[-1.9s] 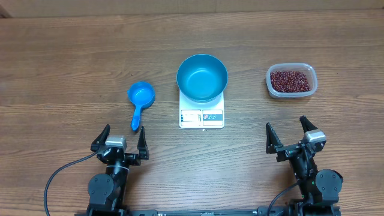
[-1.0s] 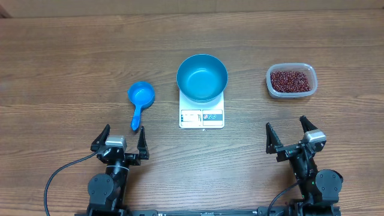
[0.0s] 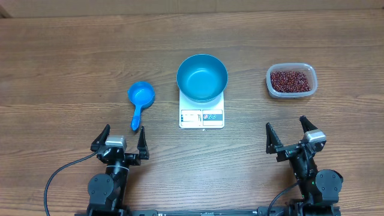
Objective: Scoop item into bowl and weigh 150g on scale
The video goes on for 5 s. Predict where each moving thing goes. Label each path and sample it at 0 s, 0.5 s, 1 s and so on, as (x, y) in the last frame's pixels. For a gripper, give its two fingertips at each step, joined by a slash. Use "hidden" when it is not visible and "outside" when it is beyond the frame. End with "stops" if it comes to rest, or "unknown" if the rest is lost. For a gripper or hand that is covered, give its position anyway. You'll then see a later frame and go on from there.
robot's left gripper: (110, 126)/(142, 128) (110, 126)/(142, 128) (110, 126)/(142, 128) (110, 126)/(142, 128) (110, 126)/(142, 128) (110, 126)/(142, 128) (110, 126)/(142, 128) (110, 125)/(142, 127) (100, 134)/(135, 137) (98, 115)/(136, 115) (127, 105)/(137, 105)

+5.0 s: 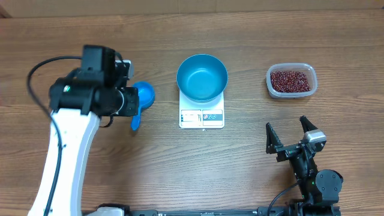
blue measuring scoop: (140, 101) (140, 101) (140, 101) (140, 101) (140, 101) (140, 101) (140, 101) (140, 101) (141, 100) (142, 99) (137, 87)
robot's left gripper: (127, 105)/(137, 105) (129, 115)/(147, 114) (131, 116)/(147, 116) (135, 115)/(147, 114) (135, 115)/(150, 114) (137, 115)/(148, 113) (138, 114)/(148, 112) (138, 113)/(148, 111) (139, 111)/(147, 110) (141, 110)/(146, 109) (137, 100)/(141, 99)

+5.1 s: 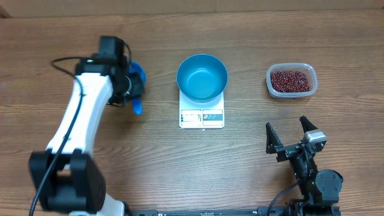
blue measuring scoop: (134, 81) (144, 76) (153, 77) (160, 82) (165, 82) (170, 82) (180, 84) (182, 85) (184, 79) stops
robot's left gripper: (134, 93)/(139, 92) (147, 87)/(150, 85) (155, 97)/(158, 94) (164, 96)/(166, 93) (164, 95)/(166, 92) (176, 95)/(178, 92) (188, 97)/(190, 93) (189, 96)/(191, 92) (191, 91)/(193, 87) (192, 91)/(193, 87) (193, 87)/(195, 83)
robot's right gripper: (269, 124)/(300, 117) (269, 124)/(300, 117) (269, 124)/(300, 117) (268, 124)/(297, 117) (285, 115)/(317, 111) (262, 90)/(274, 86) (221, 97)/(236, 96) (191, 96)/(207, 98) (190, 93)/(200, 95) (194, 90)/(200, 91) (196, 87)/(201, 88)

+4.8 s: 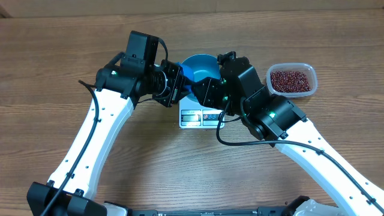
blue measuring scoop: (184, 76) (186, 75) (189, 79) (199, 81) (236, 73) (283, 71) (294, 72) (302, 79) stops
robot's left gripper: (193, 89)/(194, 85) (195, 88)/(196, 83) (196, 88)/(197, 84) (189, 98)/(201, 71) (180, 83)/(199, 66) (172, 89)/(189, 85) (174, 92)/(191, 93) (177, 97)/(197, 101) stops
robot's right gripper: (195, 88)/(201, 89) (195, 88)/(201, 89) (197, 89)/(197, 89) (200, 90)/(200, 90) (249, 77)/(249, 77) (293, 74)/(293, 74) (305, 76)/(305, 76) (303, 75)/(303, 75) (299, 79)/(300, 79) (291, 81)/(303, 78) (284, 69)/(318, 66)

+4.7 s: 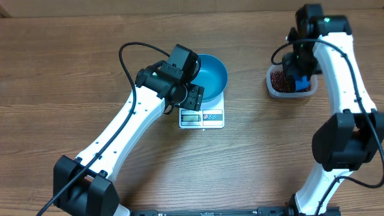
robot's left gripper: (175, 96)/(198, 101) (174, 95)/(199, 100) (172, 94)/(198, 99) (173, 94)/(197, 98) (173, 94)/(198, 99) (173, 94)/(198, 99) (173, 94)/(198, 98) (173, 93)/(198, 98) (173, 93)/(198, 98) (198, 104)/(198, 105) (205, 112)/(205, 112)
robot's right gripper: (287, 76)/(308, 72) (284, 67)/(317, 66) (292, 64)/(328, 65) (283, 77)/(304, 77) (288, 77)/(304, 75) (289, 80)/(298, 79) (296, 77)/(299, 77) (297, 76)/(297, 76) (302, 67)/(302, 67) (300, 69)/(300, 69) (300, 69)/(300, 69)

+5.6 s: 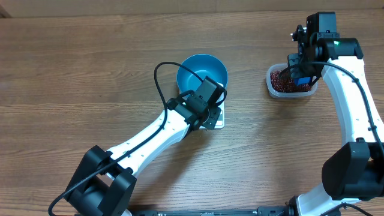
robot's left gripper: (207, 112)/(208, 112) (208, 116)/(208, 116) (210, 115)/(210, 115) (209, 116)/(209, 116) (207, 116)/(208, 116) (206, 116)/(206, 116) (205, 117)/(206, 117) (205, 117)/(206, 117) (204, 115)/(204, 115) (213, 119)/(213, 119) (200, 115)/(200, 115)

